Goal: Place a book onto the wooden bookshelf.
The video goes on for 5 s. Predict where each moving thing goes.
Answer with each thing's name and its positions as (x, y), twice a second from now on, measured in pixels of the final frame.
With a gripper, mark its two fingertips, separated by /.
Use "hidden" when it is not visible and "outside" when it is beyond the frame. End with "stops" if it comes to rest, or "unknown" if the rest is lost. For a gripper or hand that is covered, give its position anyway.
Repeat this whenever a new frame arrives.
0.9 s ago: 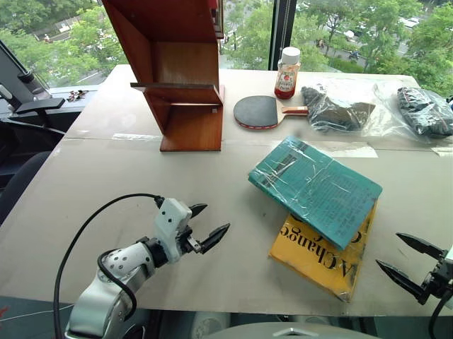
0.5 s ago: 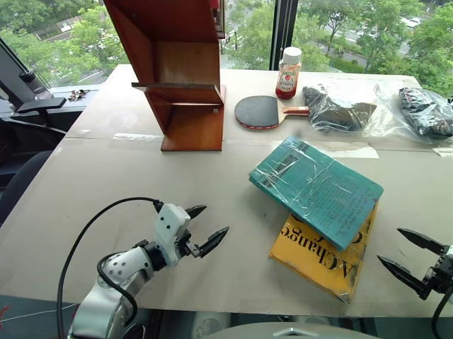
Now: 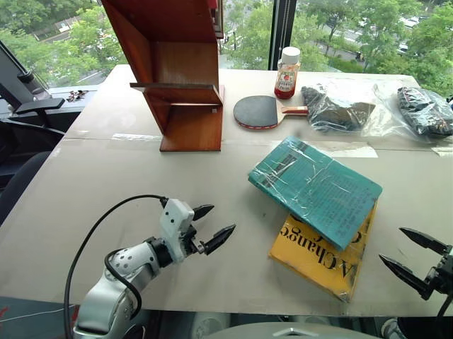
teal plastic-wrapped book: (316, 192) (316, 192) (316, 192) (316, 192) (321, 191) (323, 173) (283, 132) (293, 66) (295, 52) (296, 44) (277, 78)
left gripper: (214, 206)/(236, 225) (222, 214)/(242, 230) (239, 211)/(248, 211) (279, 199)/(287, 191) (285, 184)/(290, 172) (285, 167)/(289, 160) (256, 137)/(259, 133) (262, 94)/(268, 97) (272, 81)/(275, 85) (281, 73)/(282, 78) (275, 102)/(275, 107)
right gripper: (379, 254)/(399, 228) (386, 254)/(408, 224) (372, 244)/(395, 210) (358, 230)/(382, 194) (364, 229)/(388, 194) (380, 237)/(404, 203) (375, 210)/(400, 178) (369, 193)/(393, 161) (375, 162)/(399, 132) (372, 154)/(397, 125) (365, 144)/(388, 114)

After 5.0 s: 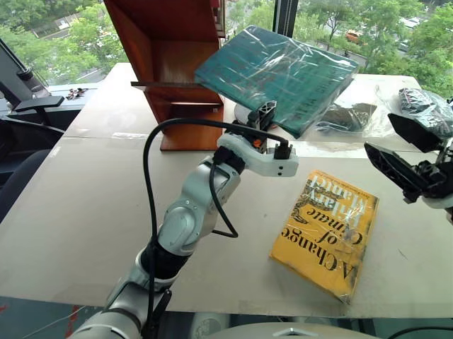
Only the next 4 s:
teal plastic-wrapped book: (277, 78) (215, 78) (190, 75) (186, 75) (188, 75) (190, 75) (191, 74) (190, 72) (185, 71)
left gripper: (275, 102)/(275, 107) (229, 100)/(229, 107) (212, 93)/(212, 99) (199, 80)/(200, 93) (187, 66)/(190, 88) (175, 52)/(180, 83) (219, 79)/(224, 101) (241, 76)/(247, 86) (256, 73)/(263, 73)
right gripper: (365, 144)/(388, 114) (352, 128)/(372, 100) (350, 131)/(371, 104) (350, 133)/(372, 107) (351, 135)/(374, 108) (352, 138)/(376, 110) (356, 137)/(381, 109) (358, 137)/(384, 108) (361, 137)/(386, 107)

